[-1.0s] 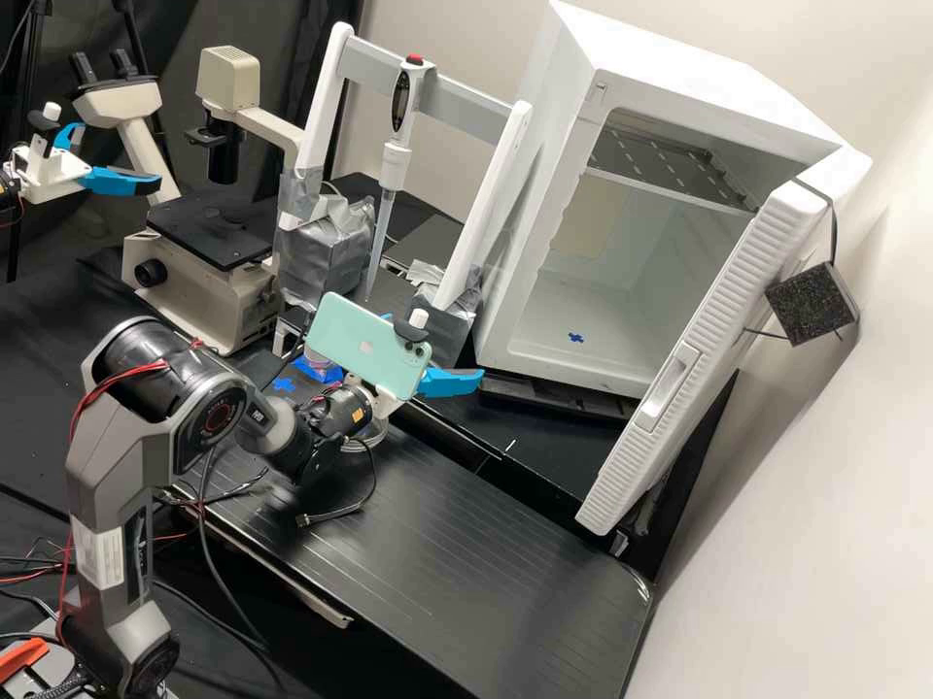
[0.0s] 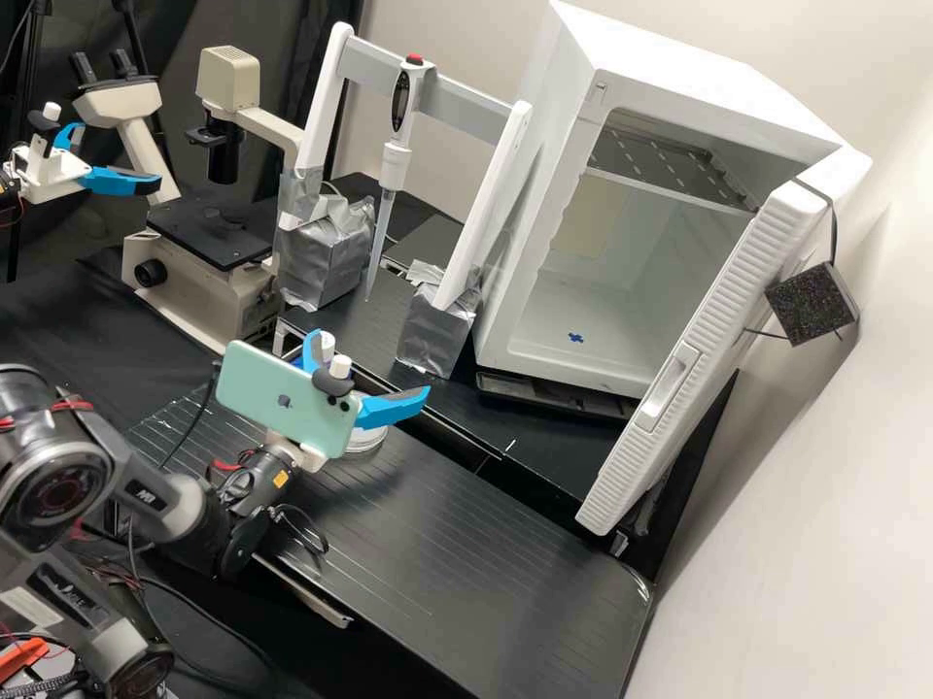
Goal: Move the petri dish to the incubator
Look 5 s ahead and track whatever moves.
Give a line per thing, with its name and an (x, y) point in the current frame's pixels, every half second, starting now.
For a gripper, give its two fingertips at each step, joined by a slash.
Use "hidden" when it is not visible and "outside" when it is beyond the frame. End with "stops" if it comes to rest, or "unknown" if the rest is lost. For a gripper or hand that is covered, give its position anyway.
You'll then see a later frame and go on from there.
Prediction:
robot's right gripper: (420, 398)/(312, 341) (417, 419)/(309, 365) (417, 443)/(310, 387) (412, 443)/(304, 388) (401, 438)/(291, 388) (397, 428)/(311, 387) (409, 438)/(301, 387) (409, 441)/(301, 391) (401, 431)/(315, 392) (402, 431)/(316, 391) (410, 434)/(327, 388)

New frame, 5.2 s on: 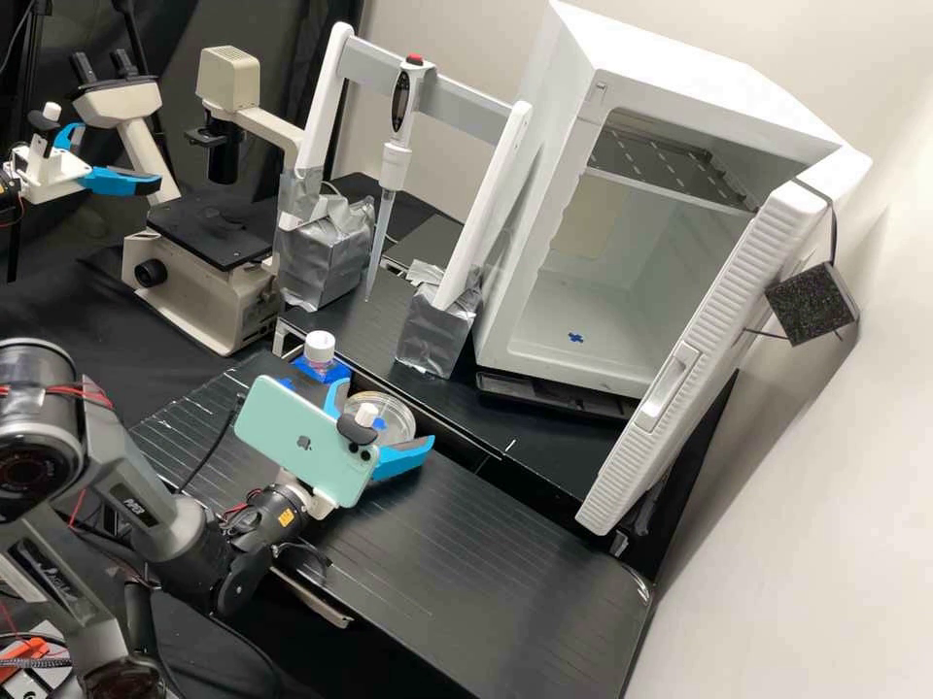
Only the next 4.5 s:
clear petri dish: (379, 421) (466, 393) (554, 365) (583, 346) (592, 333) (580, 336) stops
robot's right gripper: (427, 444)/(348, 388) (505, 433)/(433, 366) (603, 393)/(535, 325) (643, 363)/(578, 302) (639, 353)/(574, 300) (626, 352)/(561, 304) (630, 361)/(547, 302) (619, 368)/(536, 309) (618, 390)/(530, 328) (589, 407)/(498, 333)

